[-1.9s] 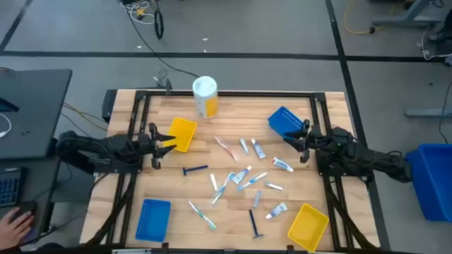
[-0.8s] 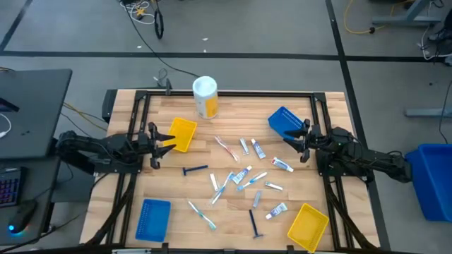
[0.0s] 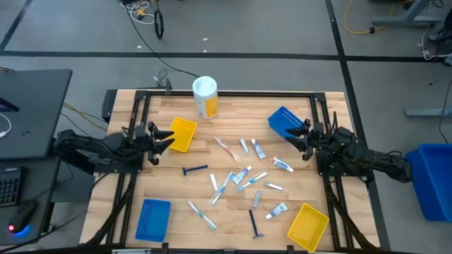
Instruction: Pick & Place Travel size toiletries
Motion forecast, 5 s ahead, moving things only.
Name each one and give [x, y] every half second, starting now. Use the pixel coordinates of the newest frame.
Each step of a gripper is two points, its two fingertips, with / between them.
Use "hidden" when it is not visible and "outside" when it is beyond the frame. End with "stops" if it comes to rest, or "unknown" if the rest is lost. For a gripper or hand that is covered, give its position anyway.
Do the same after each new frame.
dark blue razor: [195, 169] [195, 169] [195, 169] [195, 169] [195, 169] [195, 169] [195, 169] [197, 168] [196, 176] [174, 199] [160, 216]
robot's left gripper: [174, 133]/[175, 139] [181, 134]/[182, 141] [195, 140]/[197, 148] [202, 160]/[203, 167] [198, 165]/[199, 172] [193, 164]/[195, 171] [192, 168]/[193, 172] [194, 170]/[195, 171] [194, 178]/[195, 180] [170, 207]/[172, 208] [150, 224]/[151, 225]
robot's right gripper: [285, 137]/[285, 130] [285, 132]/[286, 126] [282, 136]/[280, 126] [258, 141]/[259, 133] [255, 144]/[256, 136] [255, 143]/[256, 136] [255, 143]/[255, 135] [255, 140]/[256, 133] [253, 132]/[254, 124] [254, 127]/[255, 120] [255, 123]/[257, 116]

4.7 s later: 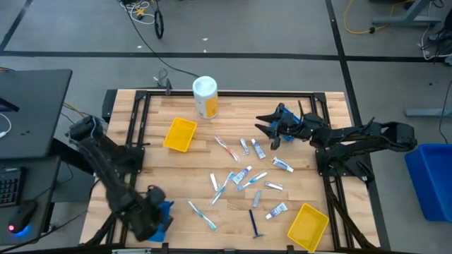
dark blue razor: [162, 210] [158, 219] [155, 224] hidden [157, 220] stops
robot's left gripper: [159, 216]/[161, 218] [150, 224]/[153, 225] [152, 222]/[155, 223] [152, 221]/[156, 224] [169, 199]/[172, 202] [191, 176]/[193, 183] [210, 167]/[209, 175] [214, 176]/[211, 183] [217, 179]/[213, 185] [216, 180]/[212, 185] [210, 179]/[209, 181]
robot's right gripper: [255, 124]/[256, 117] [255, 123]/[257, 116] [256, 123]/[257, 116] [256, 123]/[257, 116] [256, 122]/[257, 116] [253, 133]/[253, 125] [252, 157]/[251, 146] [253, 166]/[252, 155] stops

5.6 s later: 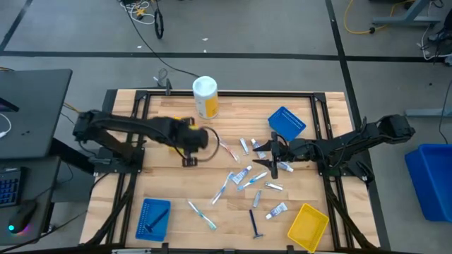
pink toothbrush: [227, 149] [227, 149] [227, 149] [227, 149] [227, 149] [227, 149] [227, 149] [227, 149] [227, 149] [227, 149] [236, 147]
robot's left gripper: [197, 142]/[197, 144] [189, 124]/[189, 126] [182, 131]/[183, 133] [178, 135]/[180, 139] [185, 130]/[187, 134] [200, 136]/[201, 140] [209, 146]/[210, 151] [213, 147]/[214, 152] stops
robot's right gripper: [252, 161]/[253, 151] [253, 162]/[253, 150] [253, 161]/[253, 151] [252, 162]/[253, 150] [252, 162]/[253, 150] [252, 162]/[253, 150] [250, 159]/[252, 148] [230, 158]/[233, 148] [228, 156]/[233, 146] [230, 156]/[232, 150] [231, 153]/[231, 152]

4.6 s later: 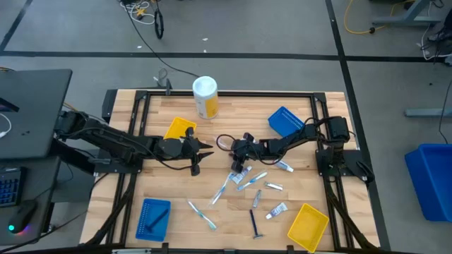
pink toothbrush: [227, 149] [238, 147] [251, 143] [280, 129] [288, 128] stops
robot's right gripper: [230, 155]/[232, 151] [230, 152]/[231, 151] [252, 138]/[253, 136] [291, 132]/[292, 131] [298, 135]/[299, 135] [291, 132]/[293, 130] [287, 133]/[292, 127] [276, 152]/[279, 144] [283, 168]/[286, 159] [287, 172]/[291, 161] [287, 170]/[289, 163]

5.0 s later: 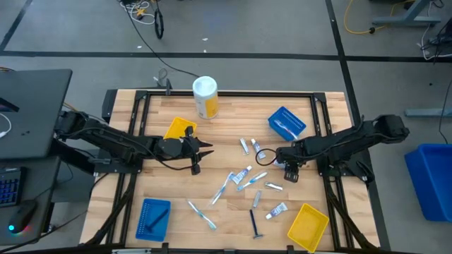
white and blue toothpaste tube: [282, 165] [282, 173] [288, 188] [300, 211] [307, 224] [304, 223] stops
robot's left gripper: [213, 146]/[214, 151] [213, 146]/[214, 151] [213, 146]/[214, 151] [213, 146]/[214, 151] [213, 146]/[214, 151] [213, 146]/[214, 151] [212, 145]/[214, 150] [213, 150]/[214, 155] [214, 154]/[214, 160] [217, 155]/[217, 163] [218, 153]/[219, 160]
robot's right gripper: [287, 170]/[289, 163] [288, 173]/[289, 168] [293, 195]/[292, 190] [317, 224]/[316, 218] [315, 230]/[314, 225] [313, 231]/[311, 222] [301, 231]/[299, 223] [266, 180]/[266, 172] [260, 177]/[260, 168] [257, 195]/[252, 185] [255, 220]/[248, 212]

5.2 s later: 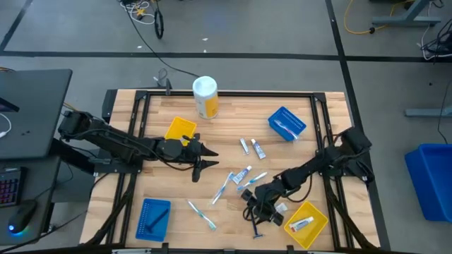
dark blue razor: [254, 224] [254, 224] [254, 224] [251, 221] [248, 217] [240, 202] [240, 170] [245, 148] [234, 148] [223, 147] [221, 145]
robot's left gripper: [218, 155]/[219, 162] [218, 156]/[218, 163] [218, 156]/[218, 163] [218, 156]/[218, 163] [218, 156]/[218, 163] [218, 156]/[218, 163] [218, 156]/[218, 163] [220, 149]/[221, 157] [221, 143]/[222, 151] stops
robot's right gripper: [255, 226]/[247, 219] [257, 226]/[248, 221] [257, 225]/[250, 222] [254, 224]/[251, 222] [249, 220]/[247, 219] [239, 204]/[237, 202] [249, 160]/[249, 158] [250, 149]/[251, 147] [237, 148]/[237, 146] [225, 149]/[225, 146] [225, 147]/[225, 145]

